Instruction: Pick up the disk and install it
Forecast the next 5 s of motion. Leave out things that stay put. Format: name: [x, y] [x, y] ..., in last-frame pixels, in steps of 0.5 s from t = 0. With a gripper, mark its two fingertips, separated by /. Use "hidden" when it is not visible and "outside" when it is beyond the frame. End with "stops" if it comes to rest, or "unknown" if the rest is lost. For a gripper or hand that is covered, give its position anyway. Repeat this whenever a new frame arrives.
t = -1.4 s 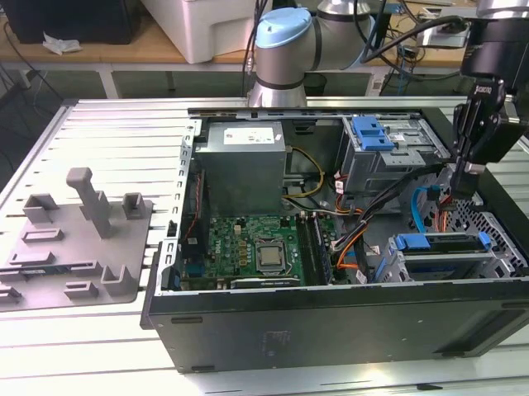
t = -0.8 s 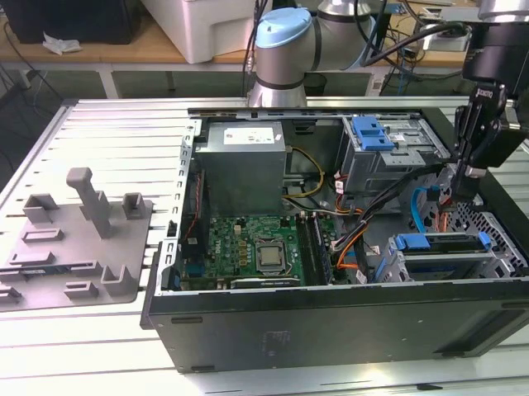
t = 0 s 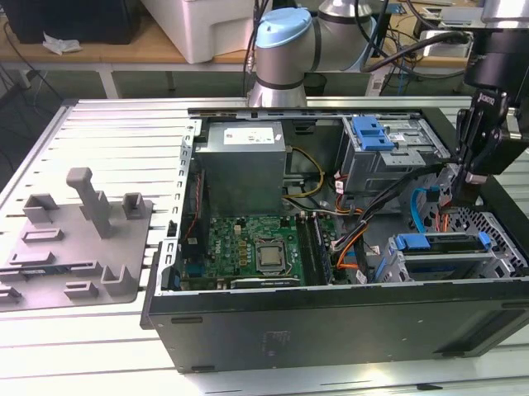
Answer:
gripper: [464, 195]/[466, 197] [464, 199]/[465, 201] [464, 202]/[465, 205] [464, 205]/[466, 208] [465, 209]/[467, 213] [464, 214]/[466, 217] stops

